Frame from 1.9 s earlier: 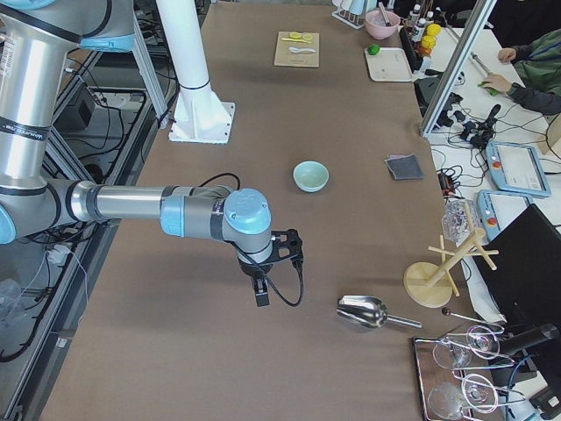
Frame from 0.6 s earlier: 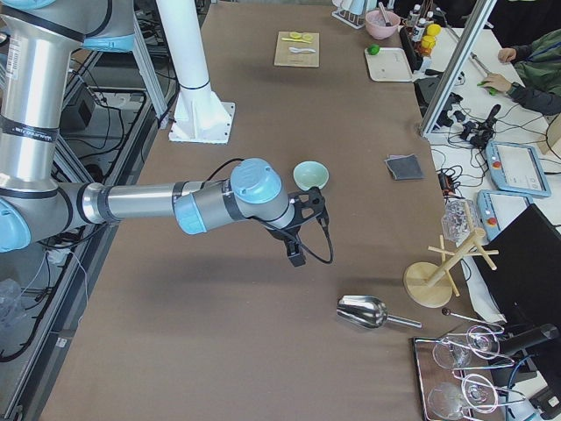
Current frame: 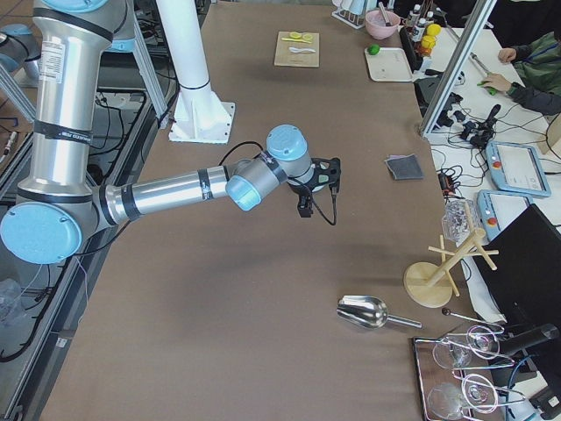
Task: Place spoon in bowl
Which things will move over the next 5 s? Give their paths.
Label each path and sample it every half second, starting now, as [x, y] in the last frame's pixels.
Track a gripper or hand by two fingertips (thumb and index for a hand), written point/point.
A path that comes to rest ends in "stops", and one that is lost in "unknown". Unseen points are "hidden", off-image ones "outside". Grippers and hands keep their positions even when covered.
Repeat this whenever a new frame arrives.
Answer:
mint green bowl: hidden [310, 176] [310, 176] [308, 161] [303, 129] [300, 115] stops
hand on the right: [507, 60]/[502, 61] [507, 60]/[502, 61] [507, 60]/[502, 61] [511, 58]/[507, 60] [519, 54]/[515, 57] [522, 55]/[517, 58] [518, 58]/[513, 62] stops
robot's left gripper: outside outside outside outside outside outside outside [310, 5]/[311, 9] [303, 28]/[305, 35] [303, 38]/[305, 45] [304, 43]/[305, 48]
robot's right gripper: [312, 185]/[310, 212] [309, 175]/[304, 196] [304, 179]/[299, 194] [304, 173]/[303, 174] [299, 136]/[298, 137] [295, 123]/[295, 125] [307, 108]/[301, 120] [323, 109]/[319, 127] [334, 141]/[334, 165] [332, 172]/[334, 199] [332, 175]/[334, 202]

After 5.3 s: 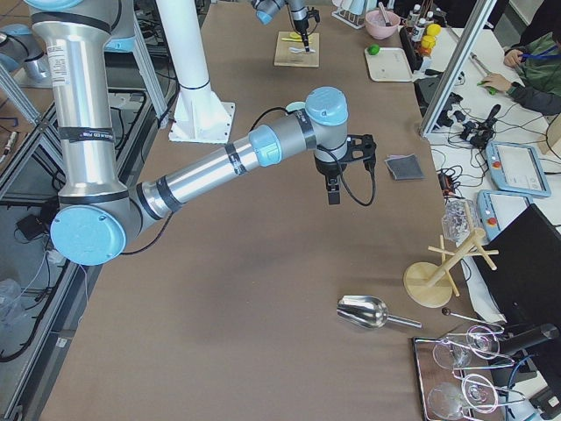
white spoon: [302, 50] [309, 62] [316, 75] [319, 81] hidden hidden hidden hidden [306, 112] stops
robot's left gripper: [304, 45]/[305, 47] [308, 47]/[308, 49] [323, 64]/[324, 65] [319, 91]/[321, 92] [310, 101]/[311, 102] [305, 95]/[311, 100] [304, 71]/[306, 79] [313, 26]/[311, 36] outside/[309, 1] outside outside
robot's right gripper: [332, 175]/[334, 202] [332, 176]/[334, 203] [330, 179]/[332, 206] [328, 184]/[329, 211] [328, 186]/[328, 213] [327, 187]/[328, 214] [320, 207]/[320, 234] [306, 235]/[307, 263] [301, 257]/[302, 289] [284, 274]/[283, 307] [278, 280]/[276, 313]

